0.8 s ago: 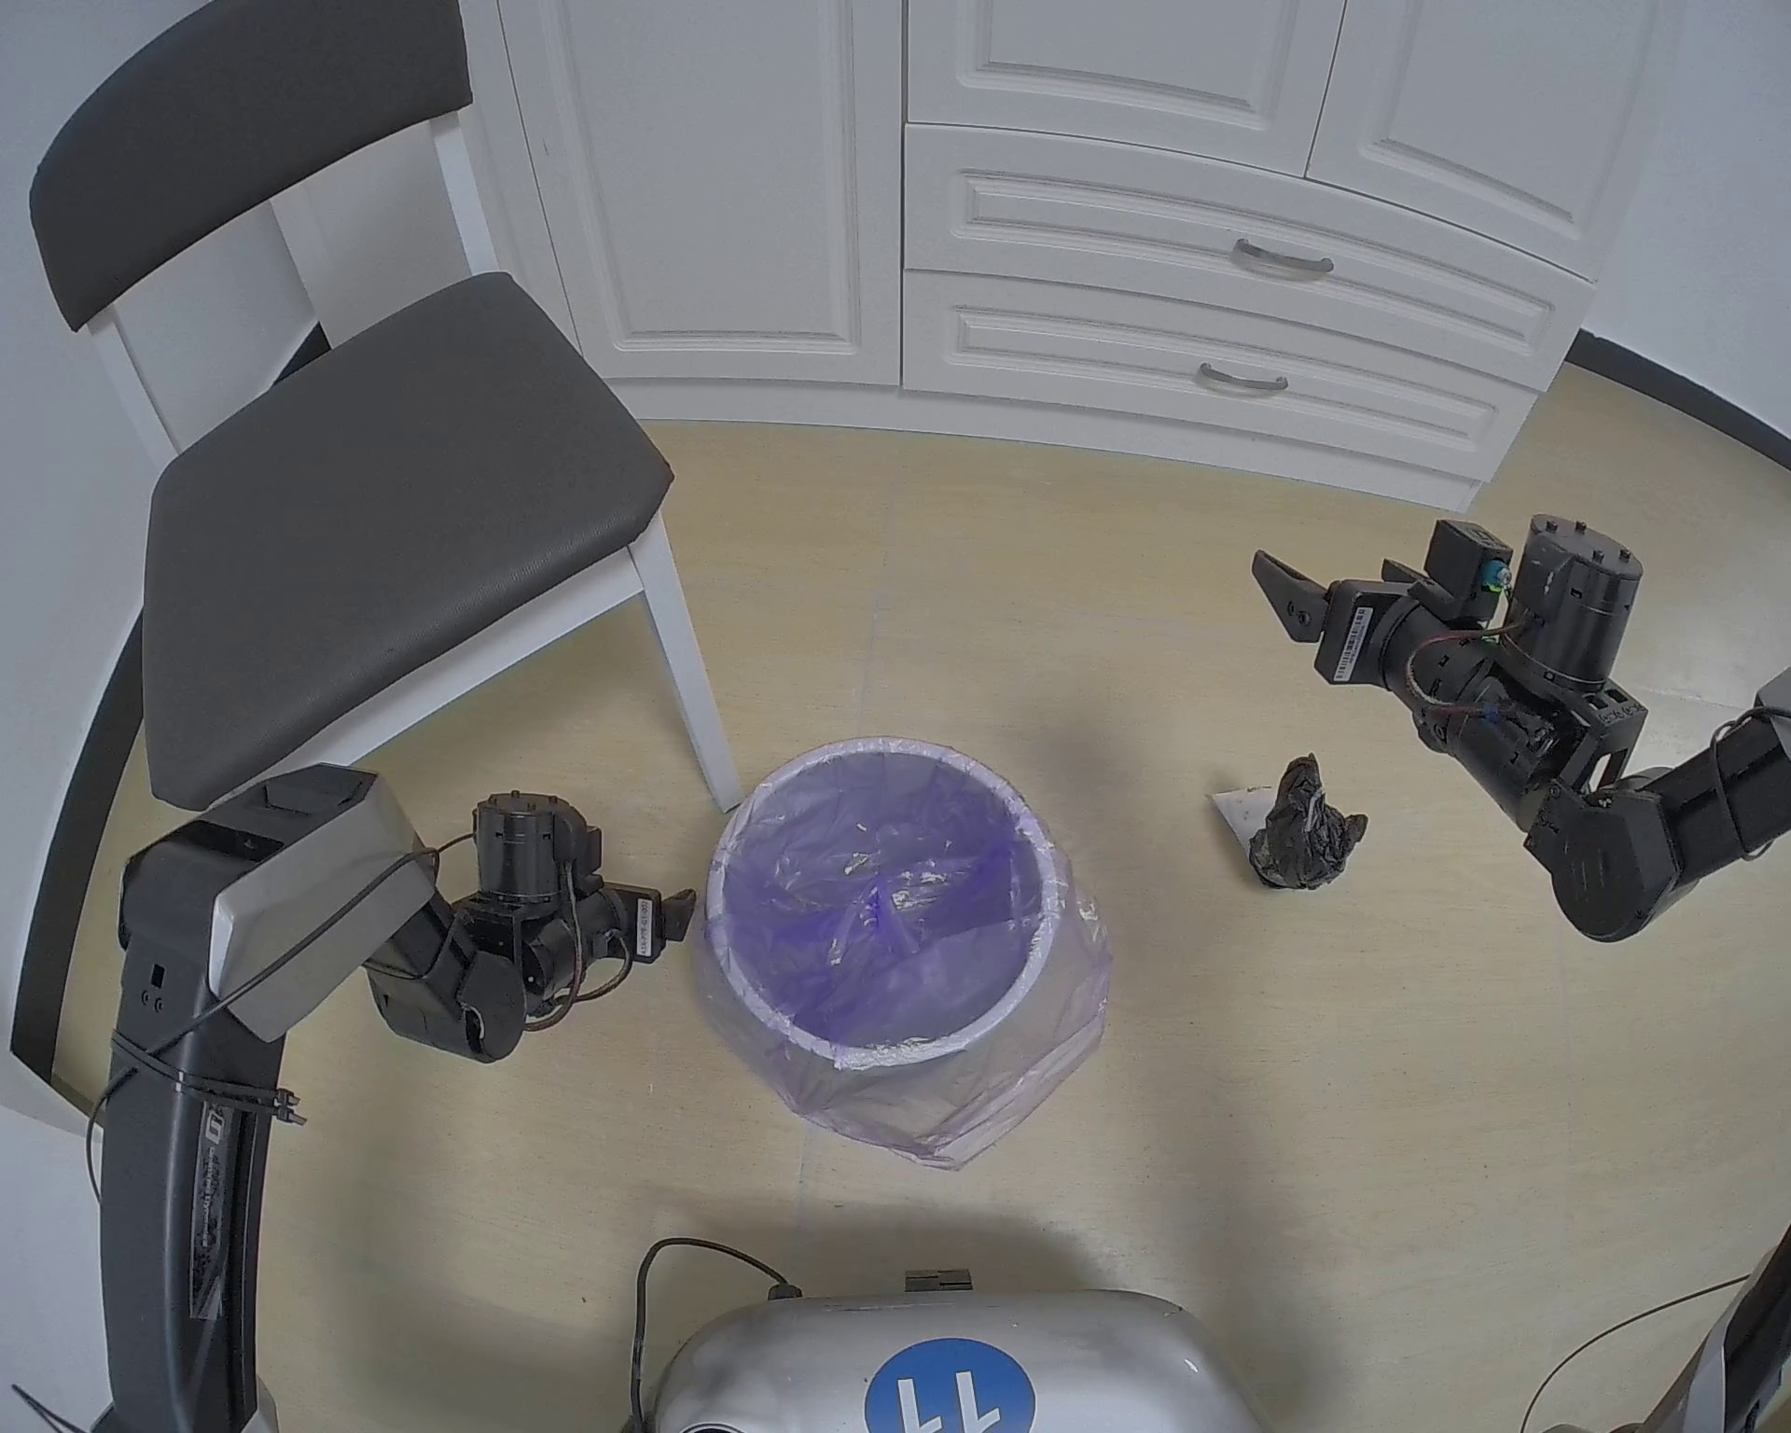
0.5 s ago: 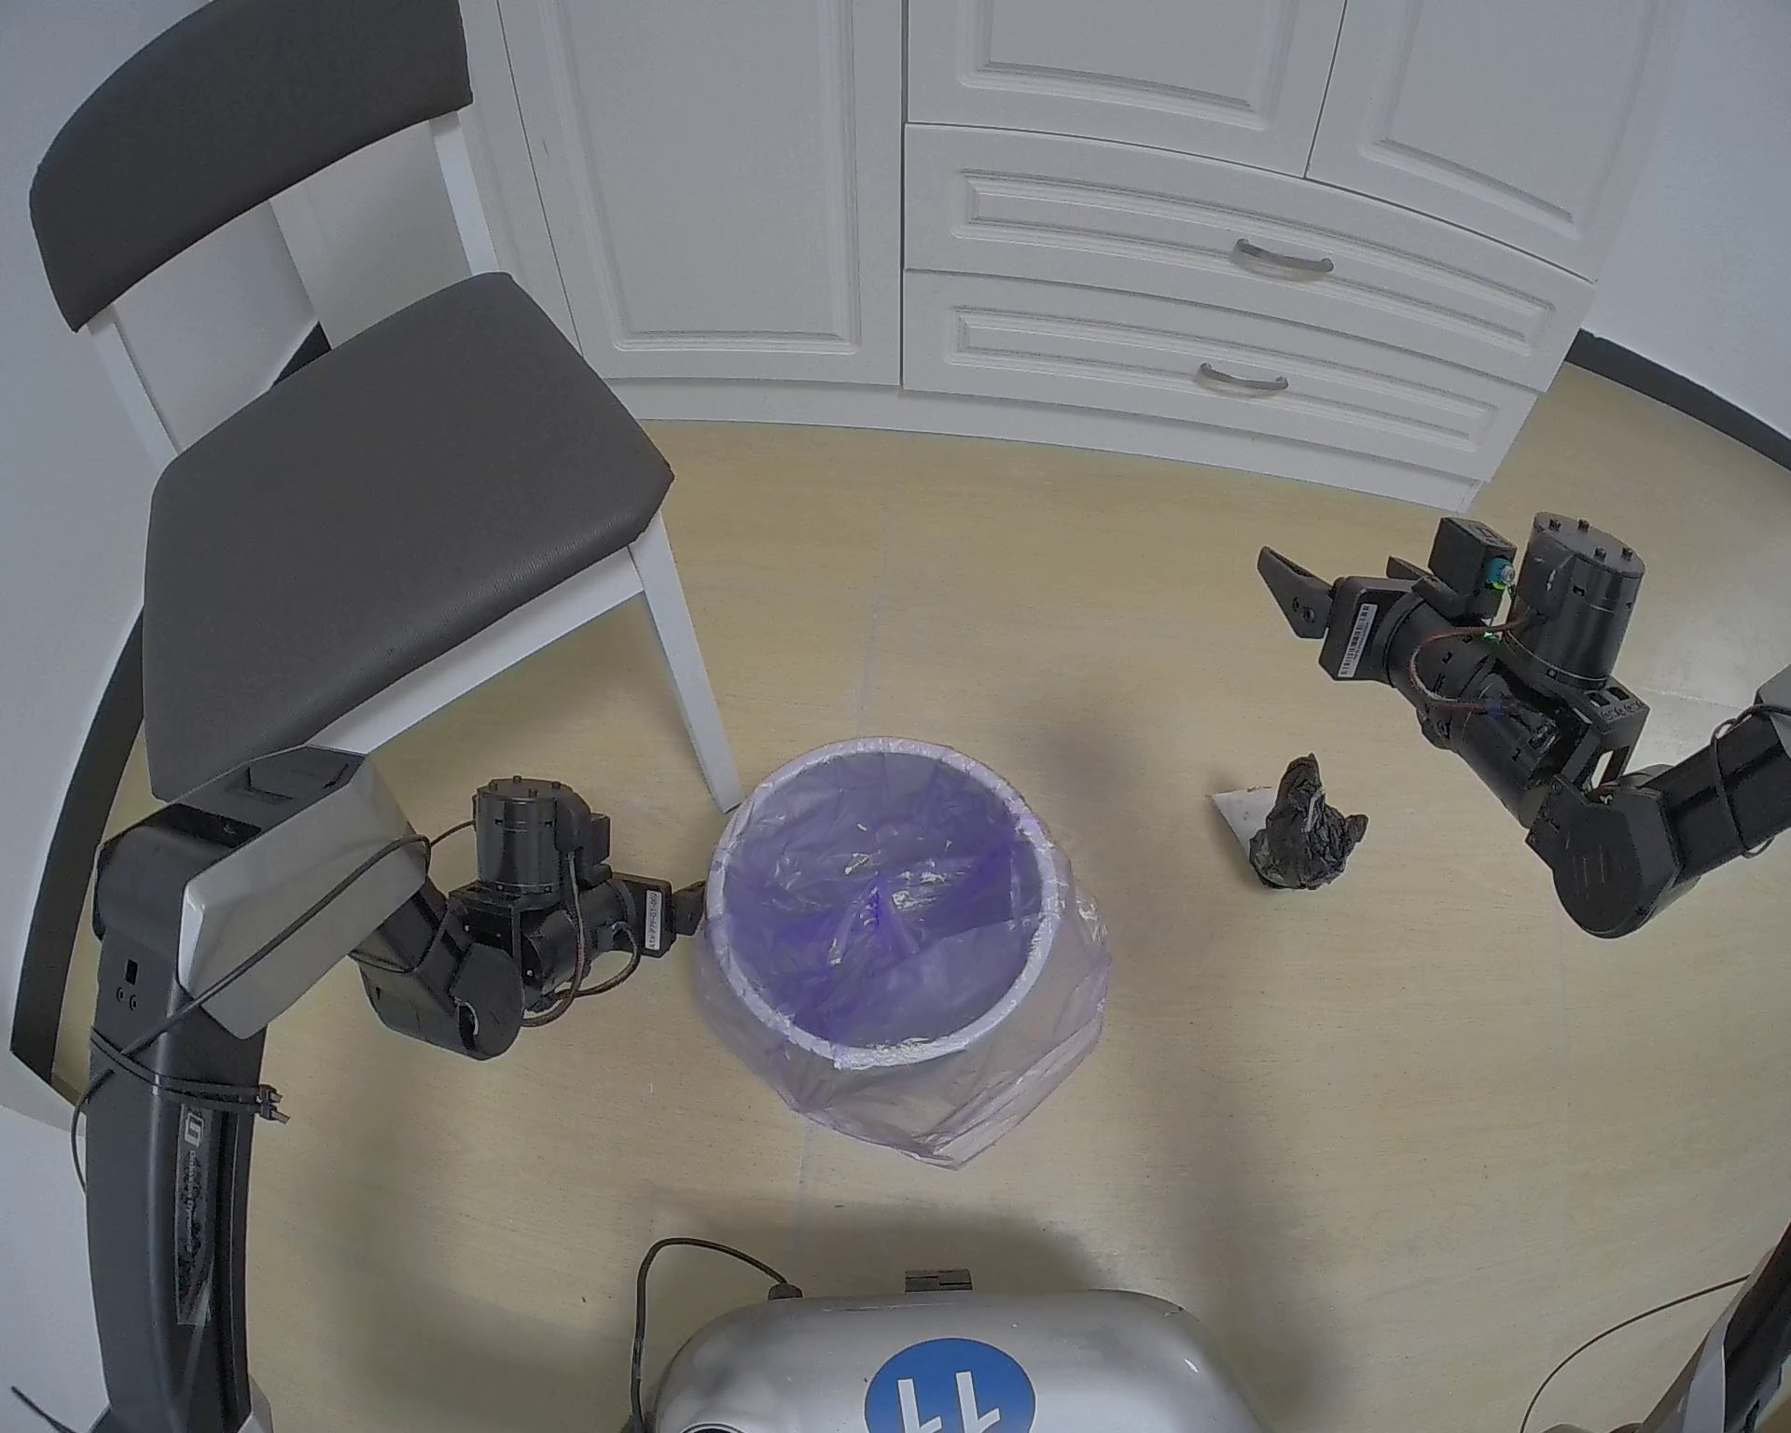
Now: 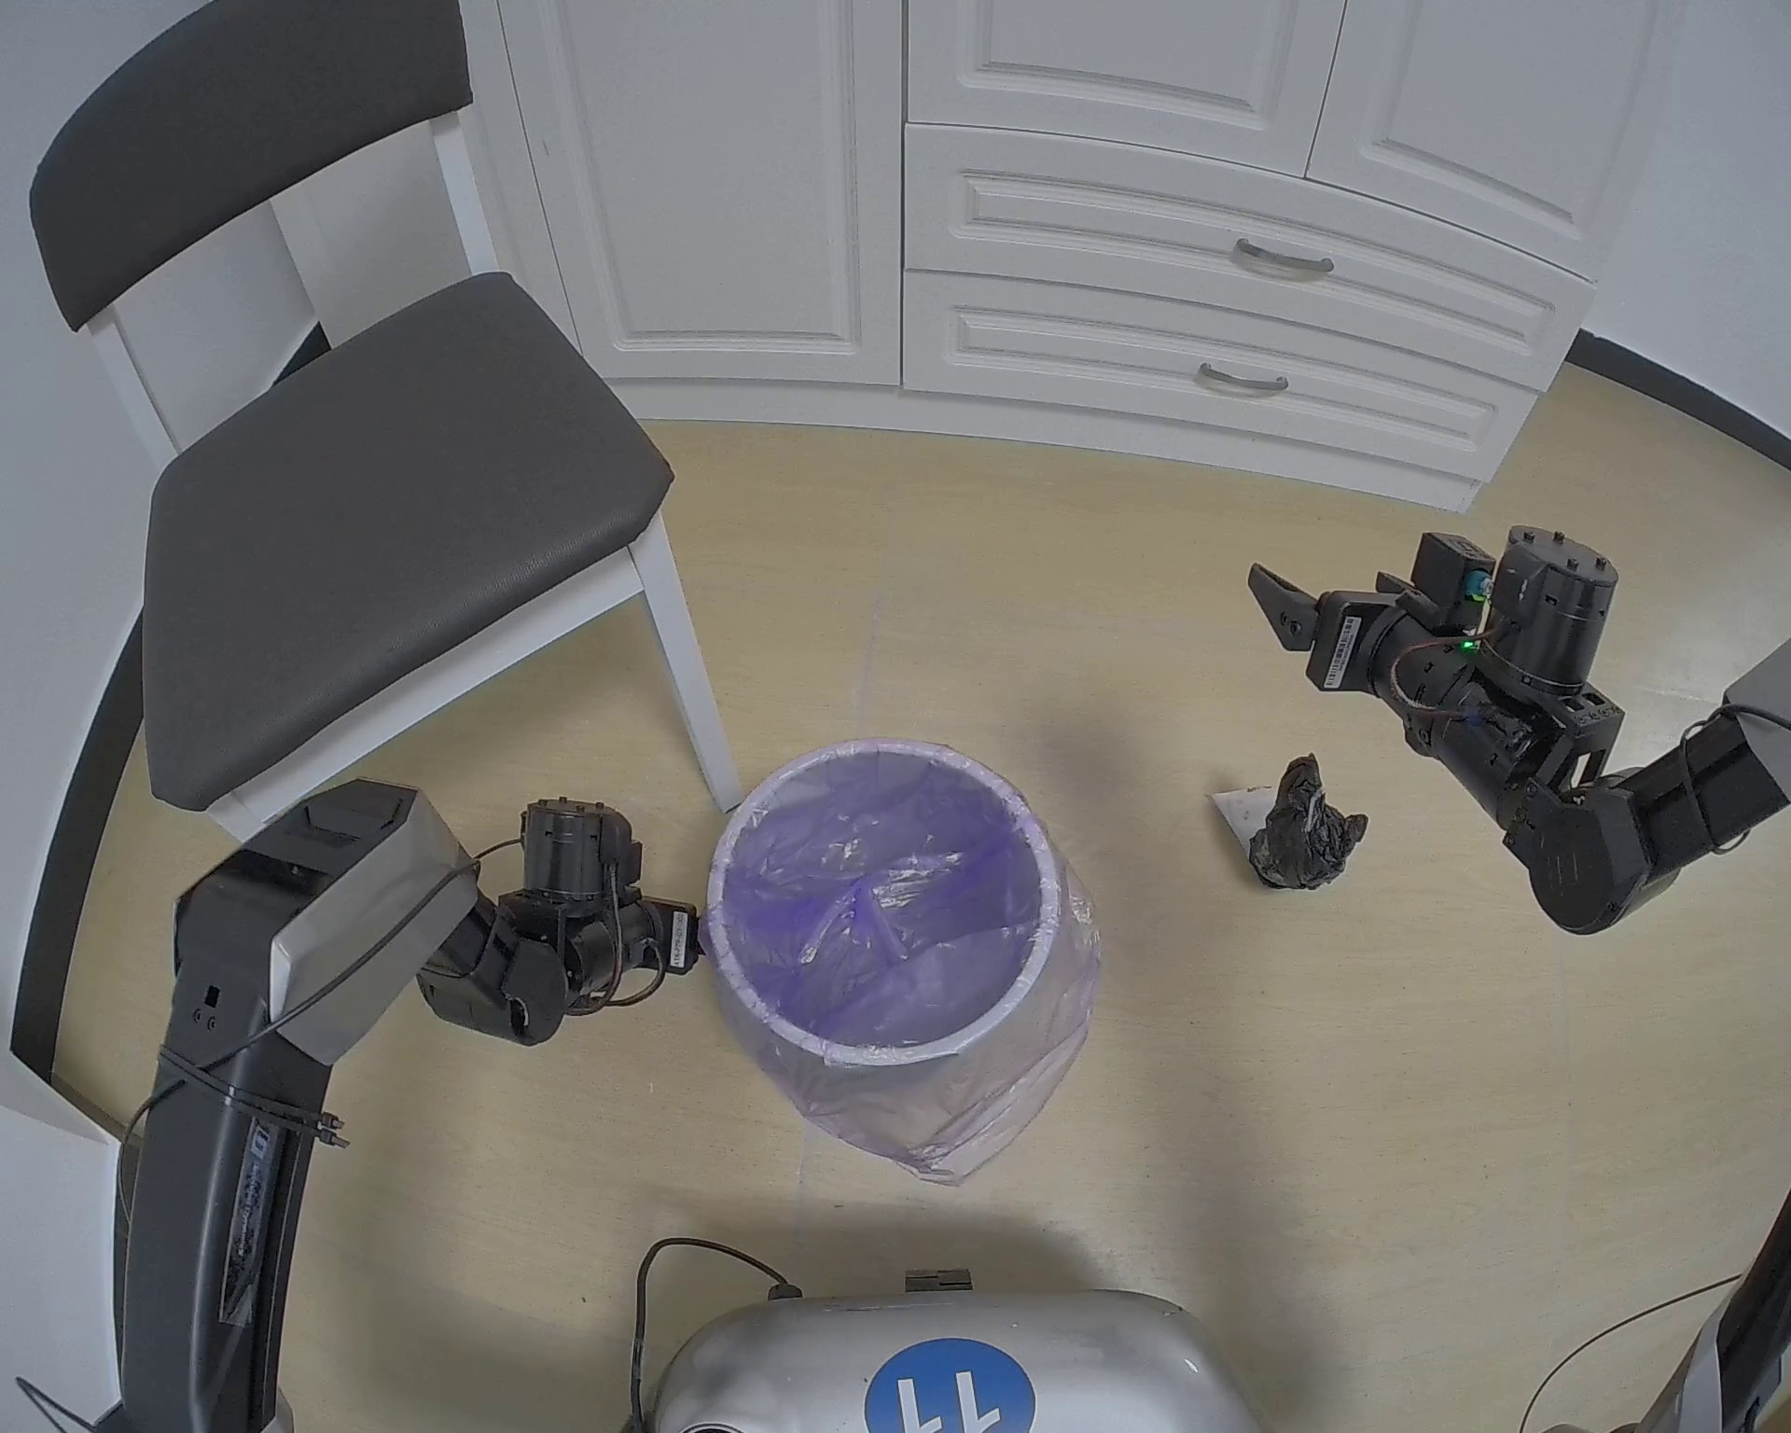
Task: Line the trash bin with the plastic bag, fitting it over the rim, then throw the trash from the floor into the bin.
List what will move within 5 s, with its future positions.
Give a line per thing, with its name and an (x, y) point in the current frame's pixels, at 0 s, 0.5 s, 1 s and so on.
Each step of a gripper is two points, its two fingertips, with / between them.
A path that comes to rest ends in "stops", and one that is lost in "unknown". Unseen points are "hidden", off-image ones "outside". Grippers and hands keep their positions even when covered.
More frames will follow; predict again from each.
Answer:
crumpled black plastic bag: (1304, 831) (1304, 831) (1304, 831) (1304, 831) (1304, 831) (1303, 834) (1303, 840) (1324, 813) (1345, 786) (1380, 780) (1197, 681)
white printed paper: (1262, 820) (1262, 820) (1262, 820) (1262, 820) (1262, 820) (1266, 816) (1284, 792) (1293, 767) (1302, 741) (1286, 720) (1068, 666)
robot's left gripper: (608, 899)/(716, 918) (628, 875)/(731, 885) (579, 904)/(692, 913) (508, 951)/(635, 990) (409, 861)/(543, 933) (328, 771)/(457, 864) (322, 760)/(450, 854) (325, 765)/(455, 864) (318, 758)/(467, 884) (282, 729)/(449, 859) (252, 719)/(429, 860)
robot's right gripper: (1261, 574)/(1380, 582) (1253, 606)/(1369, 611) (1268, 629)/(1384, 633) (1291, 698)/(1401, 694) (1282, 760)/(1375, 767) (1269, 838)/(1355, 850) (1274, 864)/(1337, 874) (1308, 869)/(1316, 871) (1339, 826)/(1349, 824) (1351, 781)/(1363, 772) (1176, 681)/(1181, 663)

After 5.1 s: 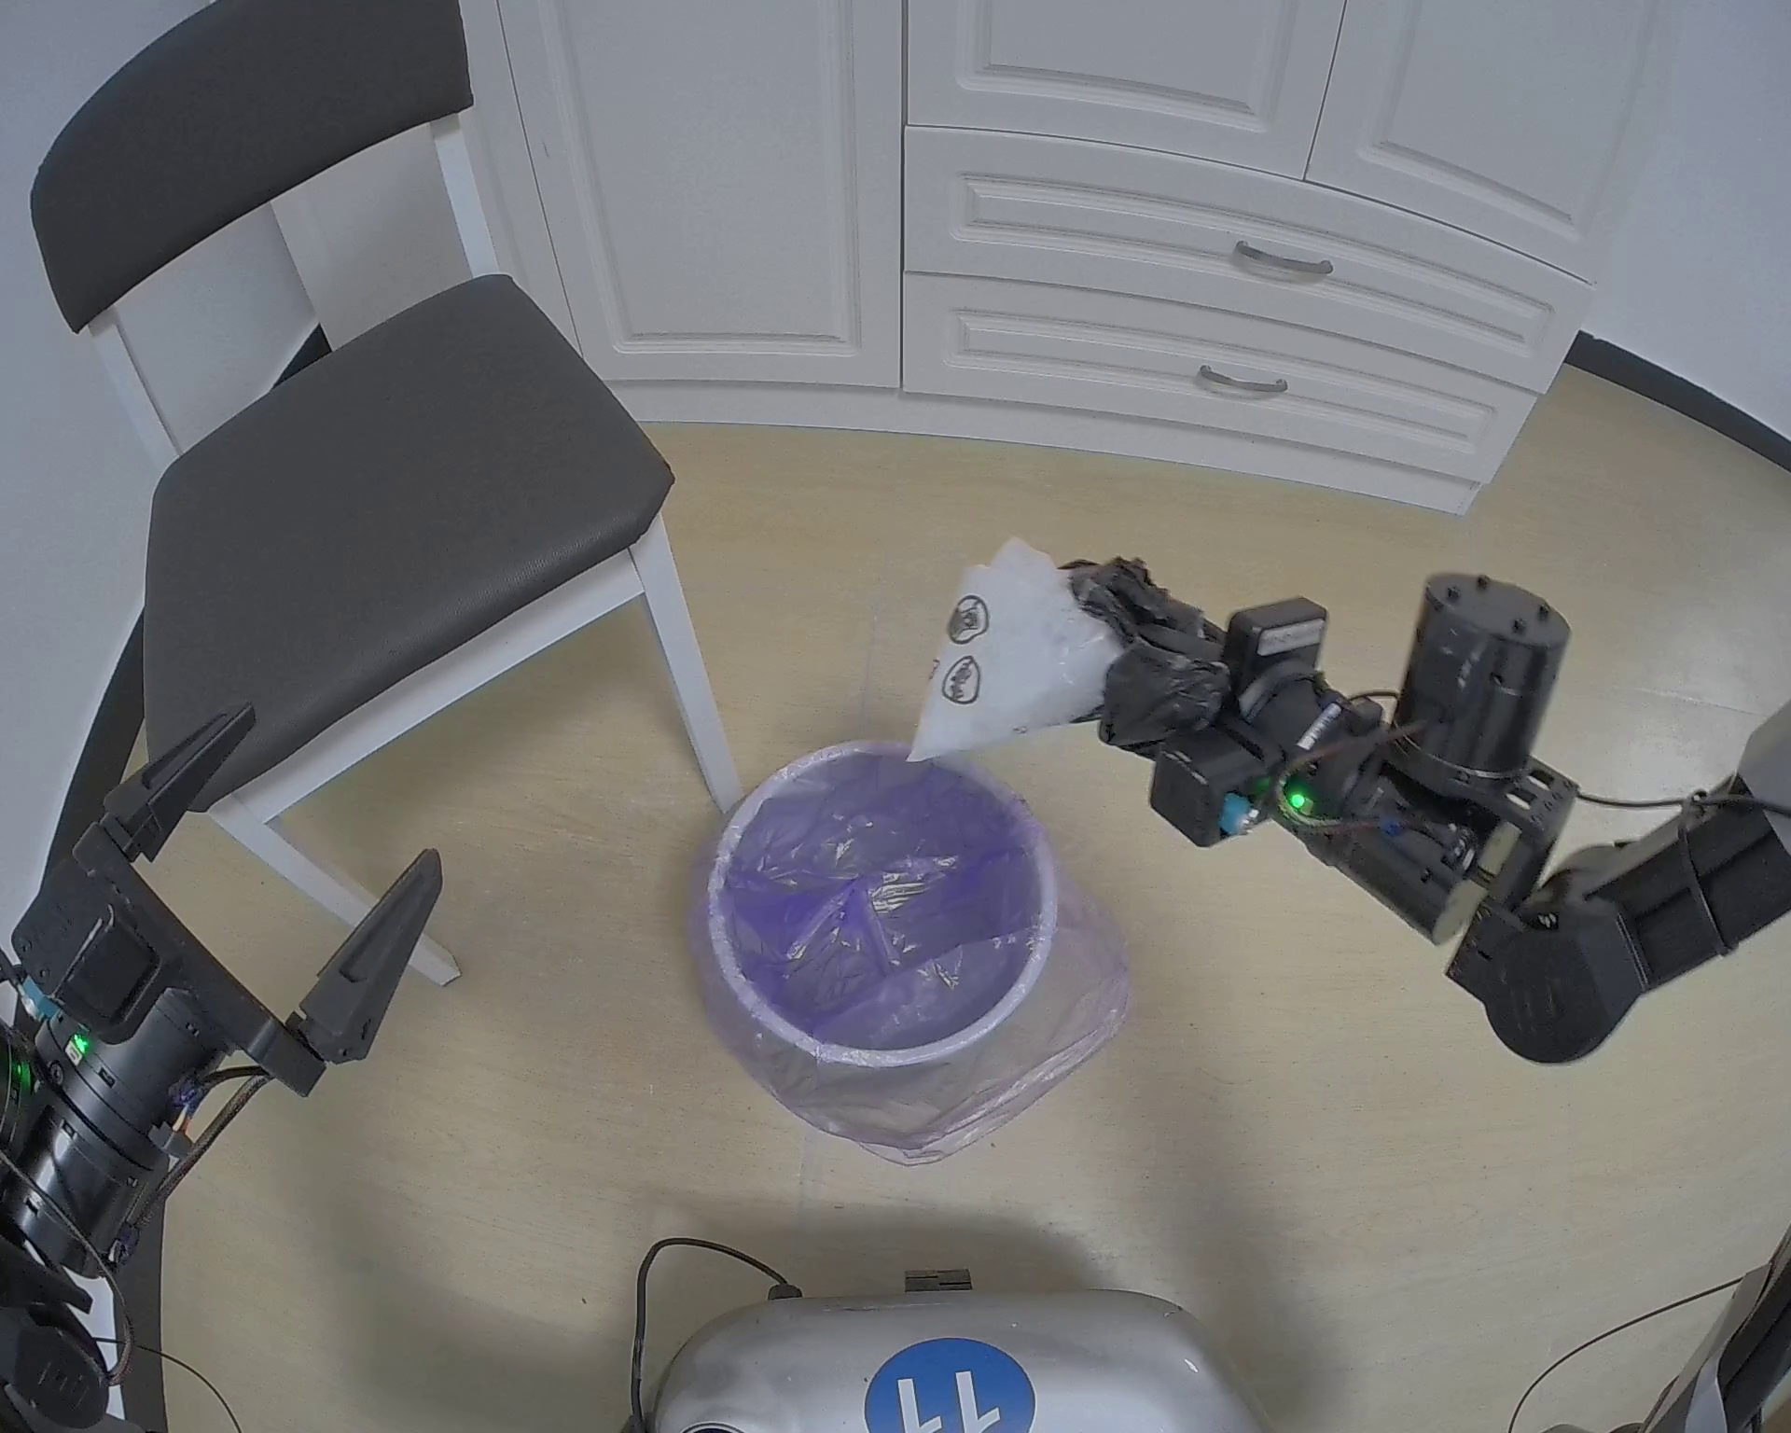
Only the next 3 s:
crumpled black plastic bag: (1150, 655) (916, 771) (896, 849) (954, 880) (974, 889) (946, 891) (909, 901)
white printed paper: (1016, 652) (817, 802) (817, 882) (885, 914) (908, 922) (885, 924) (856, 932)
robot's left gripper: (247, 719)/(423, 857) (223, 706)/(392, 823) (204, 687)/(372, 798) (194, 682)/(363, 795) (193, 682)/(362, 796) (197, 685)/(366, 799) (209, 697)/(378, 811)
robot's right gripper: (1126, 655)/(1128, 637) (907, 770)/(902, 755) (913, 849)/(908, 837) (991, 875)/(987, 863) (1022, 933)/(1016, 920) (963, 864)/(958, 851) (931, 916)/(926, 904)

